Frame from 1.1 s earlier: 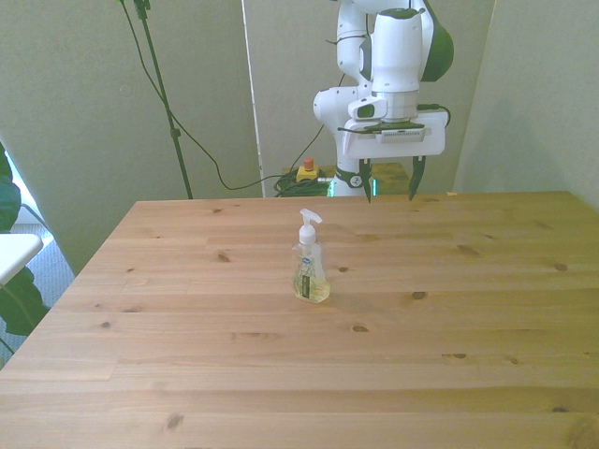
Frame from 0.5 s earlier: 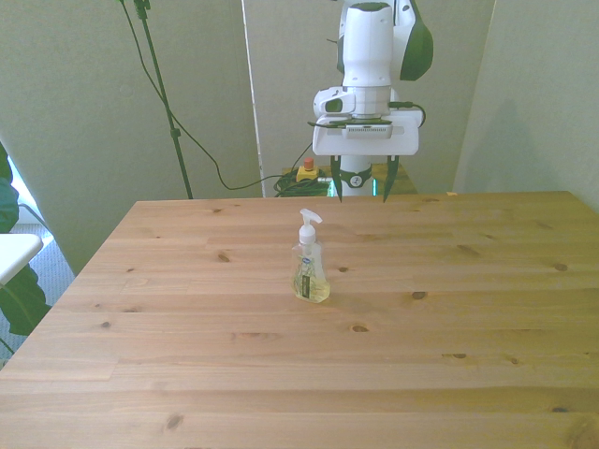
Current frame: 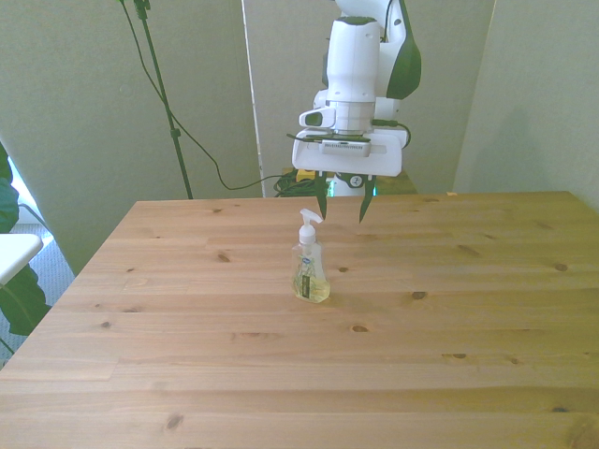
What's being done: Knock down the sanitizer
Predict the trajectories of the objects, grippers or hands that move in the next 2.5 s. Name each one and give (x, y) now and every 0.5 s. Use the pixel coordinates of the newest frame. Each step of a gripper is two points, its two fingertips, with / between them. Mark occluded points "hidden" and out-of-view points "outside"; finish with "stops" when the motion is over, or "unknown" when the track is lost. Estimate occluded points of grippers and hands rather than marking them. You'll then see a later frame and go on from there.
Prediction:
clear sanitizer pump bottle: (310, 262) (310, 262) (310, 301) (311, 339) (311, 347) (311, 347)
gripper: (322, 214)/(361, 218) (321, 229)/(340, 233) (313, 245)/(319, 246) (292, 272)/(292, 272) (285, 290)/(285, 290) (289, 285)/(290, 285)

